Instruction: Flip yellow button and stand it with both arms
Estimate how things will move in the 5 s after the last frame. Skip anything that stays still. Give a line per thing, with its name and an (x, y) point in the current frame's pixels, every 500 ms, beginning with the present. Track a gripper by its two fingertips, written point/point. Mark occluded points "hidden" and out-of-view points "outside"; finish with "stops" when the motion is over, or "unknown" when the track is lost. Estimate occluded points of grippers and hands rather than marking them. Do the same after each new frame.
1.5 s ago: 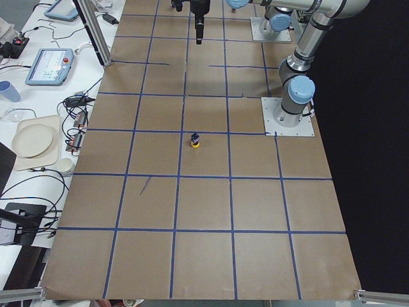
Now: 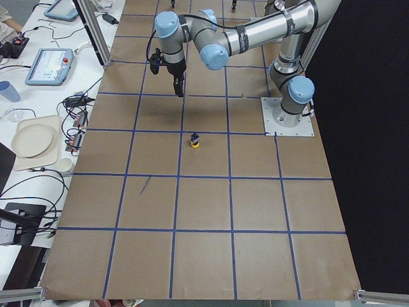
yellow and black push button: (195, 140) (195, 140) (195, 140) (195, 140) (195, 140) (195, 140) (195, 140) (195, 139) (198, 124) (199, 115) hidden
robot's left gripper: (182, 98)/(183, 83) (184, 125)/(187, 109) (187, 138)/(197, 125) (192, 138)/(205, 127) (192, 141)/(205, 130) (190, 143)/(203, 132) (190, 143)/(202, 134) (193, 141)/(199, 137) (193, 136)/(199, 131) (201, 98)/(205, 92) (202, 53)/(205, 45)

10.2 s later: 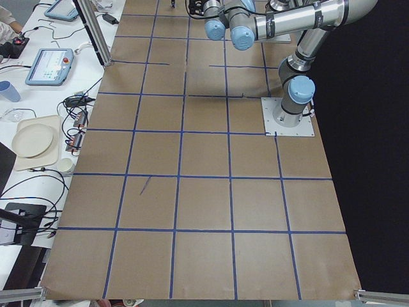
robot's left gripper: outside outside outside (205, 22)/(204, 2) (202, 57)/(201, 39) (196, 62)/(197, 48) (190, 48)/(194, 37) (188, 54)/(190, 40) (189, 53)/(189, 40) (189, 47)/(190, 34) (189, 47)/(190, 34)

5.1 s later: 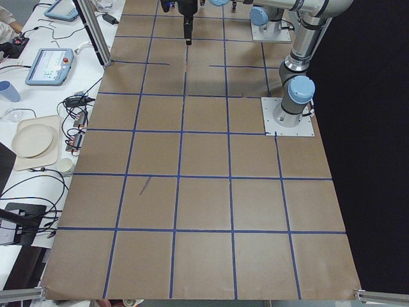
robot's right gripper: (205, 0)/outside (205, 1)/(200, 1) (206, 1)/(199, 1) outside outside outside outside outside outside outside outside

